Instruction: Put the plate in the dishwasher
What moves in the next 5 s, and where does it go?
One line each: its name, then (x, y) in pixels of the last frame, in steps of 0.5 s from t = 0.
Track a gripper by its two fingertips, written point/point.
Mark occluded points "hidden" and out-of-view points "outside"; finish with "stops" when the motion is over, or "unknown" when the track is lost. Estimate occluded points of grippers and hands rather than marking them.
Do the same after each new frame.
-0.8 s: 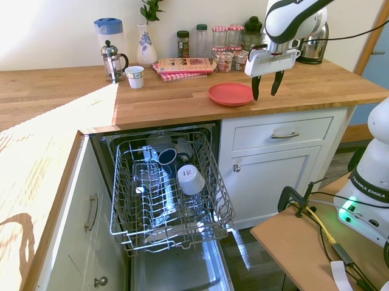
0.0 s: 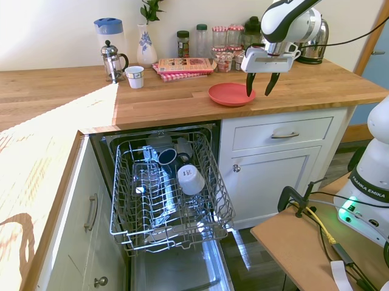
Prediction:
red plate: (232, 95) (232, 95) (232, 95) (228, 95) (222, 96) (214, 87) (162, 68) (147, 116) (149, 142) (158, 166) (158, 187)
gripper: (268, 94)/(250, 94) (259, 93)/(243, 90) (255, 93)/(238, 90) (252, 95)/(239, 92) (246, 95)/(241, 94) (235, 78)/(235, 78) (184, 46)/(184, 46) (140, 87)/(140, 87) (149, 113)/(149, 113) (145, 141)/(145, 141) (153, 159)/(153, 159)

